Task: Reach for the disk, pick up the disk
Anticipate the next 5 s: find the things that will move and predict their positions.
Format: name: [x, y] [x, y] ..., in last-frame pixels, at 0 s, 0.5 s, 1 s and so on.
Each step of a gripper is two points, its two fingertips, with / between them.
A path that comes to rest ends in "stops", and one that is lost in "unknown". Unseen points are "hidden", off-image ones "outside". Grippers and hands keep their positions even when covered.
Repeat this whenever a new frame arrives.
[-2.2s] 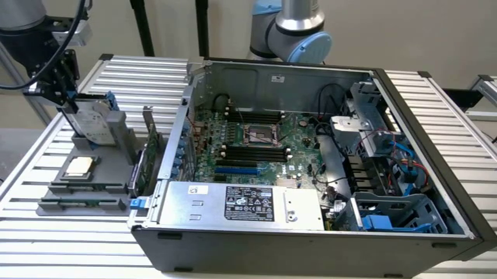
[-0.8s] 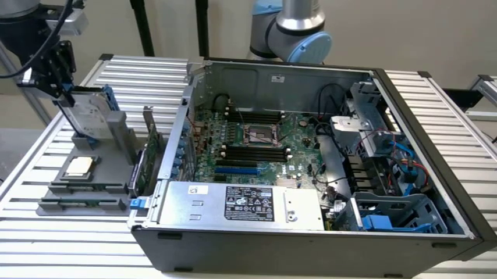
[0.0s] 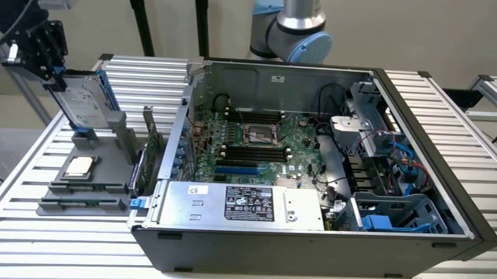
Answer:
hard disk in blue caddy: [86, 101] [88, 91] [91, 80] [93, 70] [95, 60] [103, 52] [115, 45] [127, 40] [141, 38] [154, 33] [168, 26]
gripper: [63, 93]/[68, 84] [59, 83]/[64, 75] [59, 72]/[64, 64] [62, 61]/[67, 53] [68, 49]/[73, 41] [77, 36]/[81, 28] [89, 29]/[93, 21] [104, 29]/[108, 21] [118, 30]/[122, 22] [131, 23]/[134, 15] [144, 13]/[147, 4]

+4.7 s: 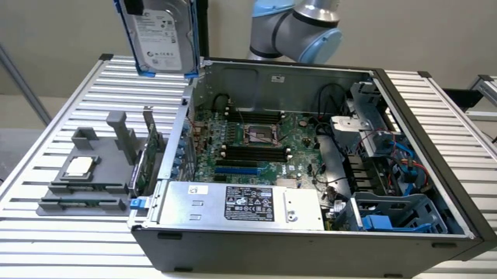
hard disk in blue caddy: [159, 29] [173, 24] [186, 22] [200, 23] [218, 25] [233, 27] [249, 29] [265, 31] [280, 33] [295, 36] [309, 39]
gripper: [136, 19]/[139, 10] [150, 10]/[152, 1] [165, 9]/[167, 1] [180, 11]/[182, 3] [196, 13]/[197, 4] [212, 15]/[213, 6] [228, 17]/[228, 8] [244, 19]/[244, 9] [261, 21]/[260, 11] [277, 24]/[275, 14] [292, 28]/[290, 18]

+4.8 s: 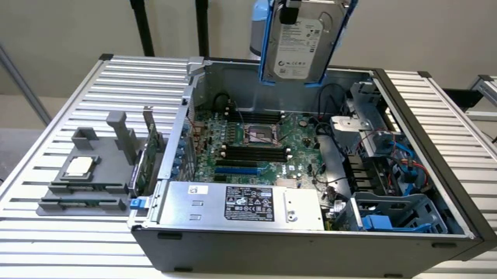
hard disk in blue caddy: [304, 37] [317, 41] [328, 43] [339, 46] [344, 49] [349, 52] [354, 56] [360, 61] [365, 65] [370, 70] [376, 75]
gripper: [287, 26]/[284, 17] [300, 30]/[298, 21] [311, 34]/[308, 24] [322, 34]/[319, 24] [329, 36]/[325, 25] [332, 40]/[328, 29] [337, 45]/[333, 34] [342, 50]/[337, 39] [348, 55]/[343, 43] [352, 59]/[347, 47] [357, 64]/[351, 52]

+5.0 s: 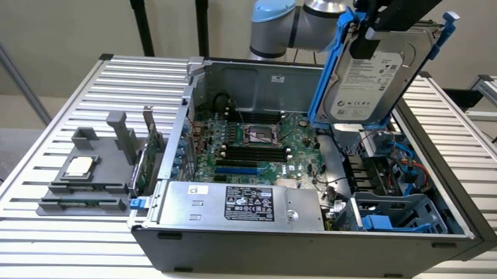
hard disk in blue caddy: [376, 75] [385, 81] [399, 89] [415, 98] [431, 105] [440, 113] [443, 119] [448, 123] [455, 126] [465, 129] [473, 133]
gripper: [357, 64]/[351, 52] [367, 71]/[361, 58] [383, 81]/[376, 67] [400, 90]/[391, 75] [418, 100]/[408, 84] [425, 110]/[415, 93] [424, 115]/[415, 99] [426, 118]/[417, 101] [440, 120]/[431, 104] [448, 124]/[438, 107] [457, 129]/[446, 112]

